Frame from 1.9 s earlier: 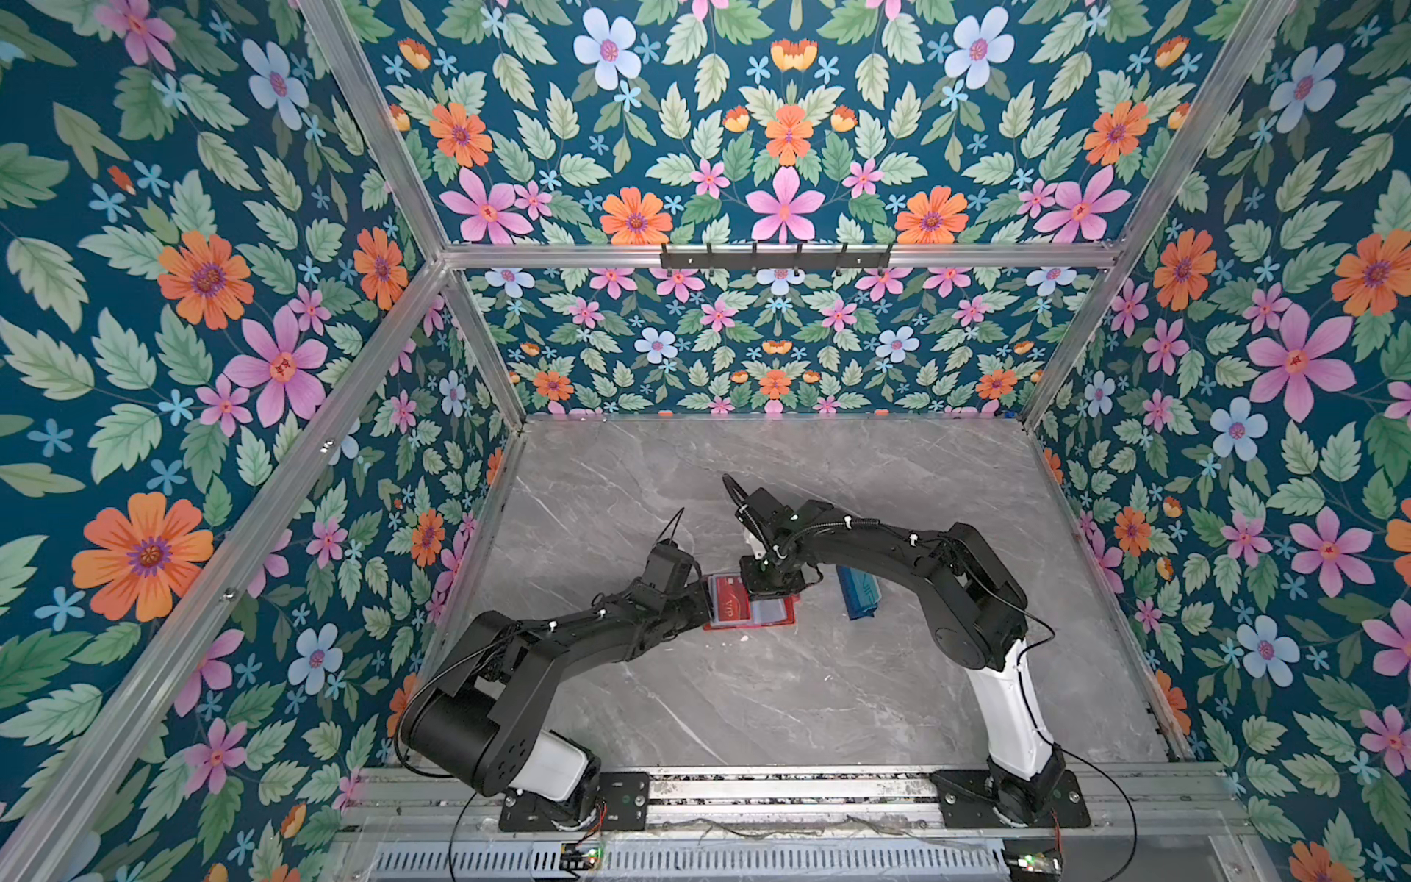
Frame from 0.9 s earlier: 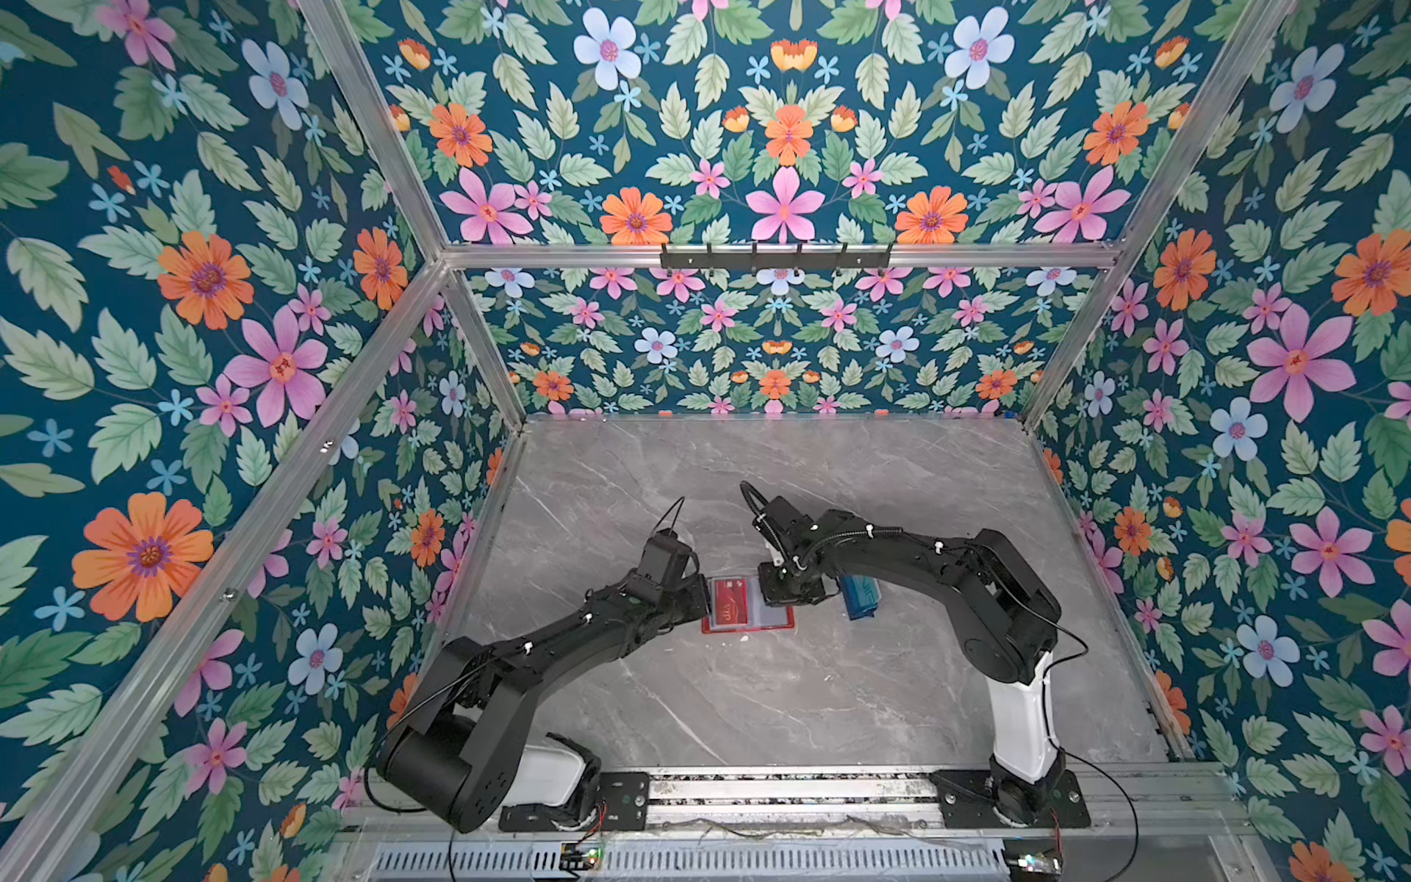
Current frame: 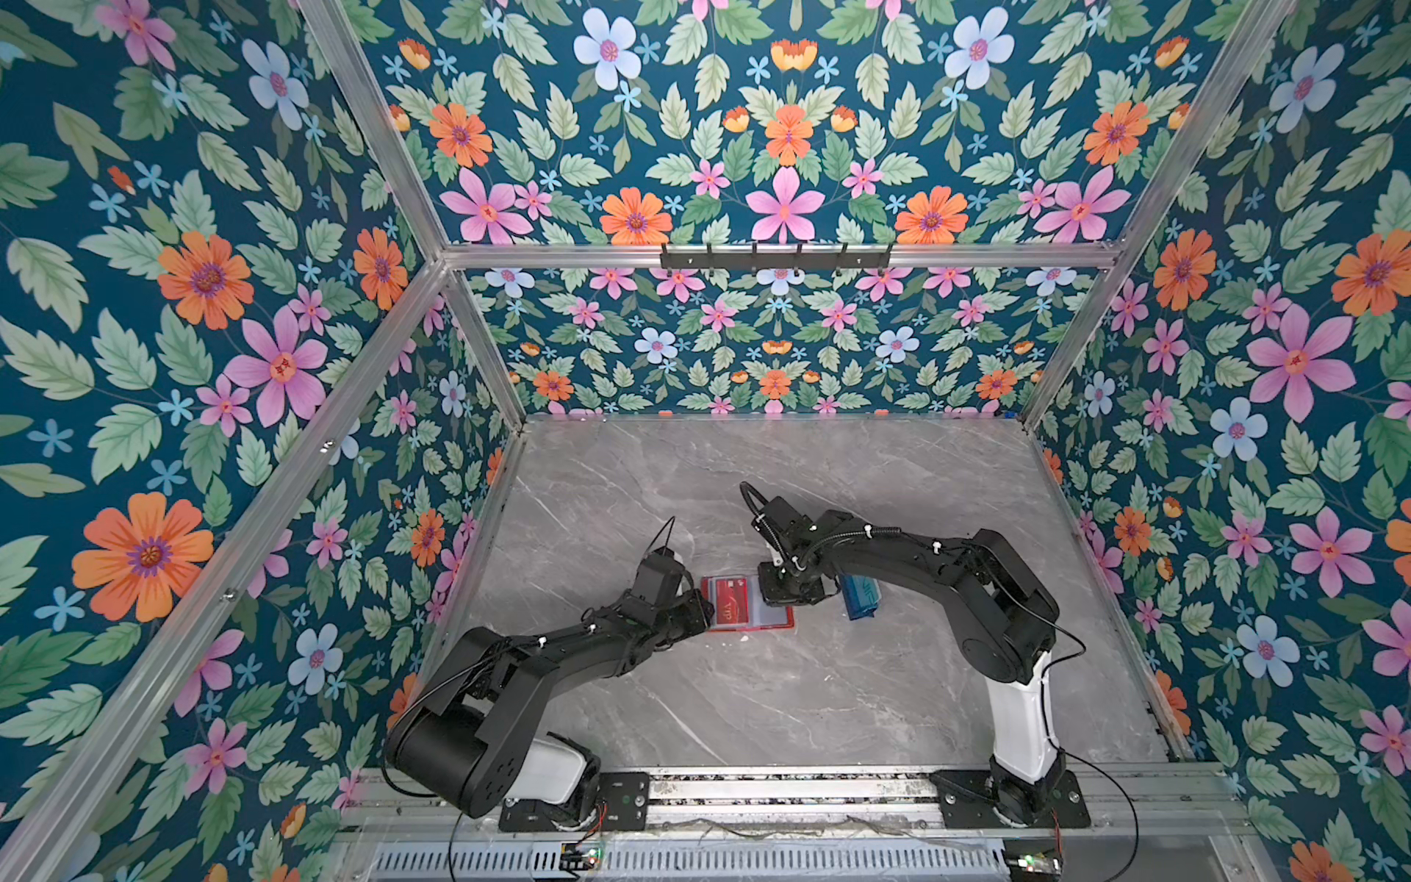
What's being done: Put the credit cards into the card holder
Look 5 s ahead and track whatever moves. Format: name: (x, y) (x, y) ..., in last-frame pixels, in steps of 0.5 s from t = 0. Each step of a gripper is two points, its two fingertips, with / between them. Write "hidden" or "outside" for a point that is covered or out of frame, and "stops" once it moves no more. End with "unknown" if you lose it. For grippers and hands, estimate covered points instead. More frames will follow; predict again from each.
robot's left gripper: (704, 615)/(713, 611) (709, 614)/(709, 614) (706, 612)/(706, 612) (702, 612)/(702, 612) (698, 612)/(698, 612) (701, 604)/(701, 604) (722, 598)/(722, 598) (735, 593)/(751, 594) (750, 603)/(773, 605) (760, 614)/(767, 614) (759, 613)/(763, 614)
robot's right gripper: (769, 604)/(780, 604) (769, 602)/(780, 601) (776, 586)/(795, 584) (790, 591)/(810, 588) (797, 598)/(817, 596) (800, 605)/(804, 605) (794, 605)/(797, 605) (796, 604)/(797, 604) (803, 604)/(804, 604) (793, 596)/(794, 597) (770, 596)/(770, 596)

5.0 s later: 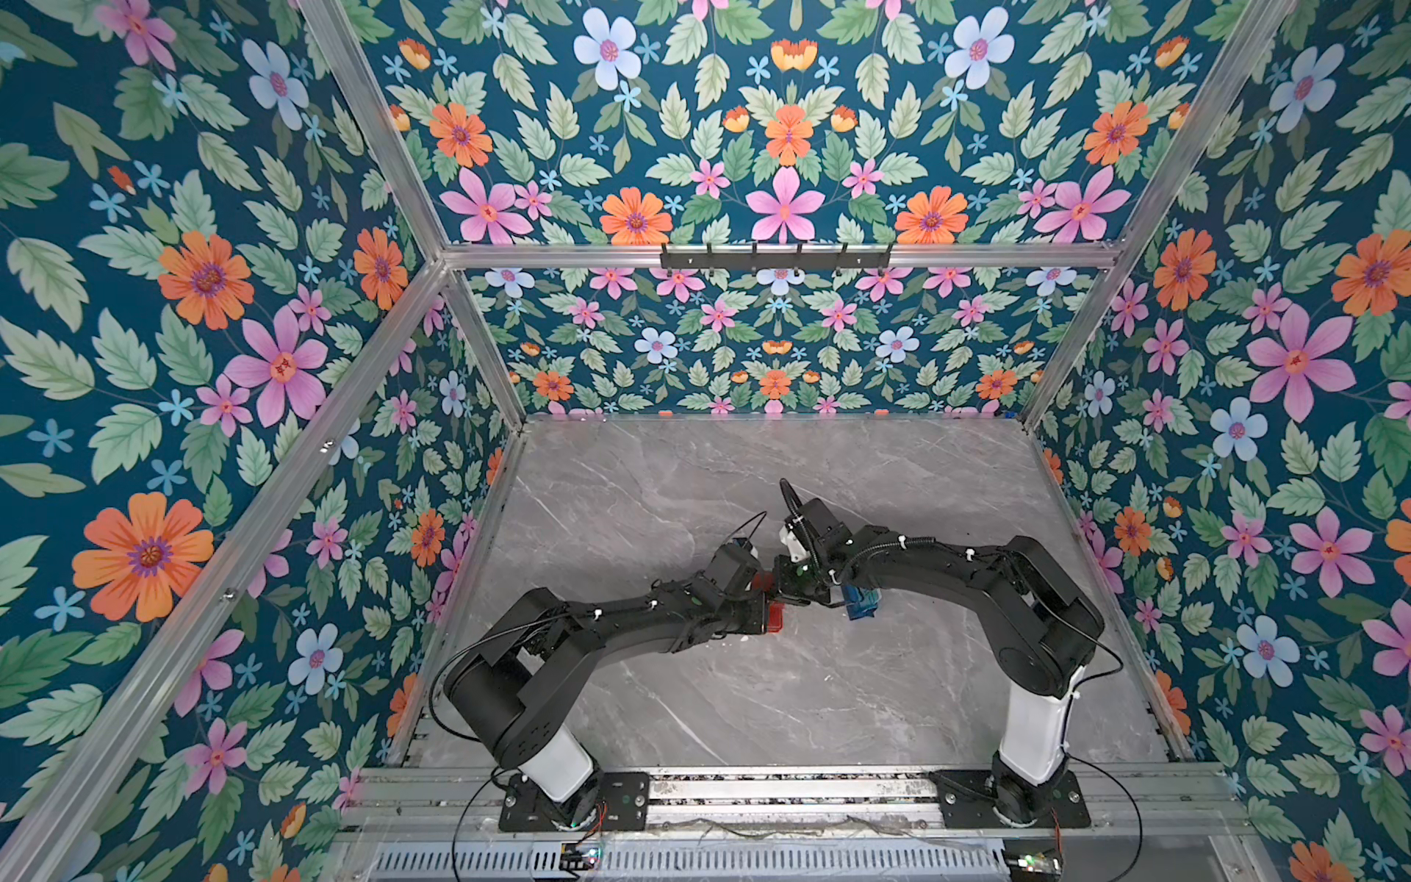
robot's right gripper: (770, 596)/(770, 596) (760, 586)/(775, 589) (791, 582)/(800, 584) (779, 596)/(787, 597) stops

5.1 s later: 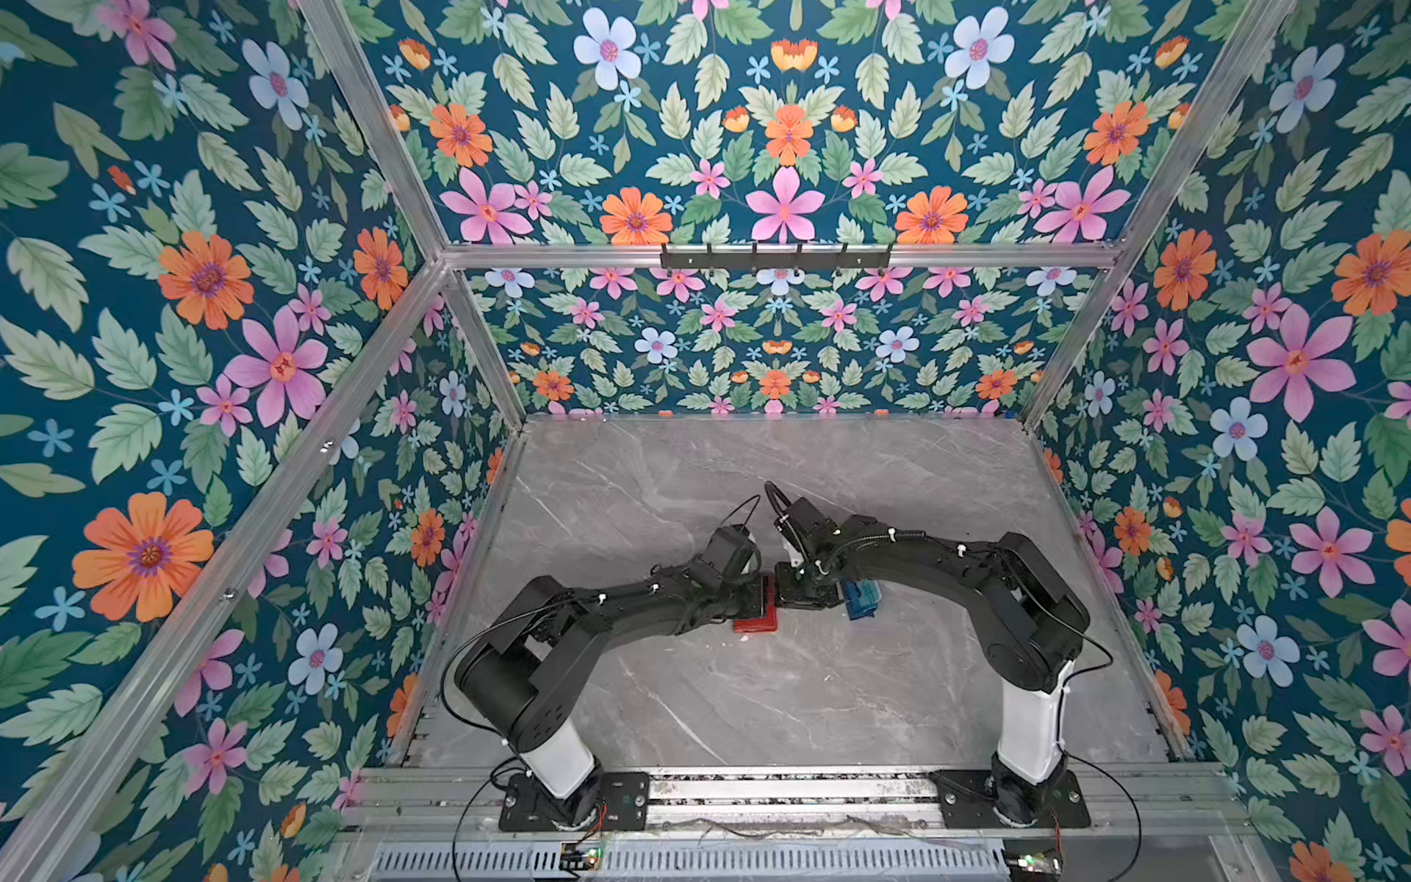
robot's right gripper: (777, 604)/(791, 604) (774, 606)/(789, 607) (769, 612)/(785, 612) (771, 611)/(787, 612) (771, 611)/(787, 611) (771, 611)/(788, 611) (772, 611)/(788, 611) (774, 610)/(790, 610) (770, 598)/(777, 599) (762, 596)/(764, 597) (761, 597)/(764, 598)

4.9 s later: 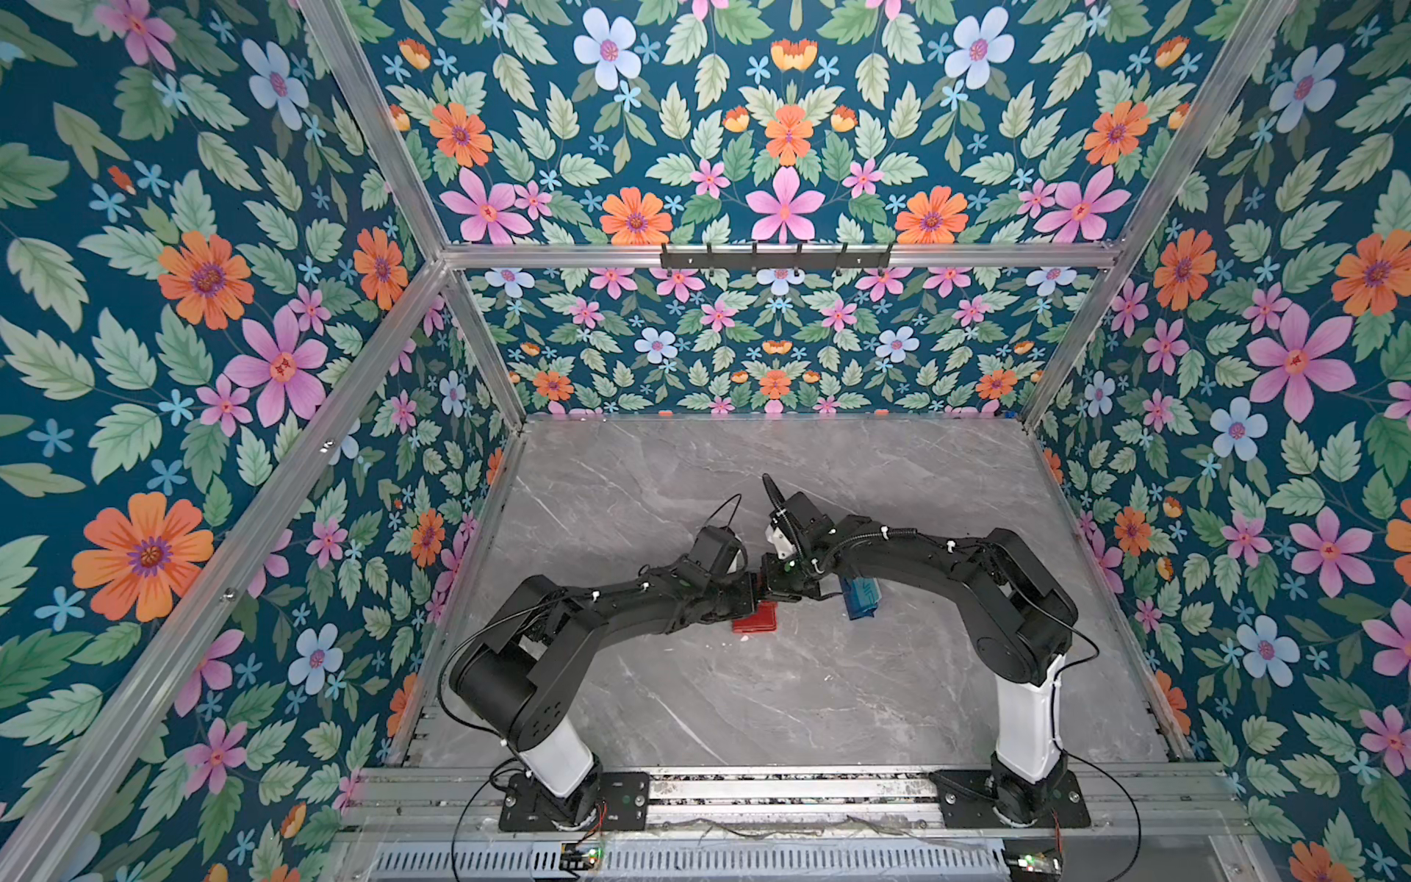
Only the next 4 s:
robot's left gripper: (755, 601)/(755, 601) (720, 572)/(747, 570) (623, 558)/(667, 552) (549, 572)/(602, 556) (532, 571)/(587, 555) (535, 559)/(590, 545) (548, 536)/(602, 526) (550, 537)/(603, 528) unknown
robot's right gripper: (761, 598)/(763, 598) (788, 576)/(805, 576) (892, 547)/(914, 547) (981, 561)/(1007, 567) (972, 561)/(1009, 569) (970, 546)/(1005, 554) (958, 543)/(992, 550) (947, 537)/(999, 546) unknown

